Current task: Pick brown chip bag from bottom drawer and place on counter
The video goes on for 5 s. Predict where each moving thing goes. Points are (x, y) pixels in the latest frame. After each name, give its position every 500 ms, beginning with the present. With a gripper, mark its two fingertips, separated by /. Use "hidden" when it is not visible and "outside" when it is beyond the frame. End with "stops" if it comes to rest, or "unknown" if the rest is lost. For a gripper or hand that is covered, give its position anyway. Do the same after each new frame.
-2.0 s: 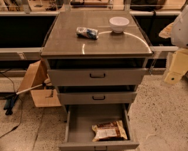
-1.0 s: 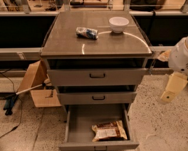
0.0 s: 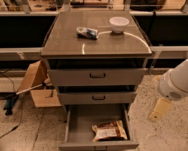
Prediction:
robot gripper: (151, 120)/(155, 78) (148, 123)/(150, 82) (145, 126)/(146, 87) (138, 128)/(140, 90) (135, 127)/(137, 91) (133, 127)/(136, 92) (134, 128)/(136, 94) (131, 130)/(132, 98) (128, 130)/(130, 99) (125, 131)/(128, 101) (124, 132)/(127, 104)

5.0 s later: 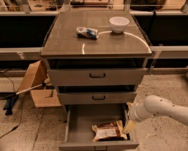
robot gripper: (124, 132)/(127, 104) (120, 132)/(123, 105) (118, 132)/(121, 107) (118, 133)/(121, 108) (117, 135)/(119, 111) (115, 137)/(118, 113) (114, 138)/(117, 116) (113, 139)/(117, 117) (112, 138)/(116, 116) stops

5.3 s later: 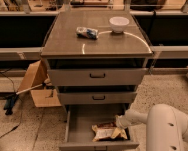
brown chip bag: (109, 131) (109, 131) (109, 131) (109, 130) (109, 129) (109, 129) (109, 128) (108, 127) (108, 124) (107, 121) (106, 117)
robot gripper: (111, 138)/(115, 116) (110, 137)/(114, 116) (110, 137)/(114, 116) (110, 134)/(113, 118) (110, 131)/(112, 121) (110, 128)/(111, 123) (110, 128)/(111, 124) (108, 126)/(110, 121) (108, 123)/(109, 118) (107, 119)/(109, 114) (106, 114)/(107, 110)

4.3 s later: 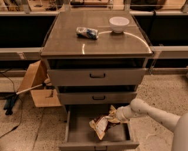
brown chip bag: (107, 122) (106, 118) (105, 114) (103, 113) (101, 109) (99, 104) (98, 102) (97, 99) (95, 95) (92, 90) (90, 87)
robot gripper: (108, 120)/(109, 116) (107, 116)/(108, 111) (106, 111)/(107, 107) (105, 110)/(106, 105) (105, 106)/(106, 101) (104, 101)/(105, 95) (104, 99)/(105, 92) (103, 97)/(104, 90) (103, 92)/(104, 85) (100, 87)/(101, 79) (98, 83)/(99, 75)

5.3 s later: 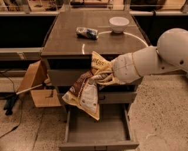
brown chip bag: (89, 85) (91, 76) (91, 63) (93, 49) (96, 42) (99, 41) (101, 41) (105, 33) (110, 30) (111, 32) (113, 35)
robot gripper: (97, 82)/(98, 73) (98, 73)/(99, 65) (98, 61)/(99, 52) (99, 47)/(100, 38) (101, 40)/(102, 31) (104, 38)/(104, 30) (105, 38)/(106, 30) (109, 31)/(109, 24) (113, 28)/(113, 21) (113, 29)/(113, 21) (113, 32)/(111, 21)

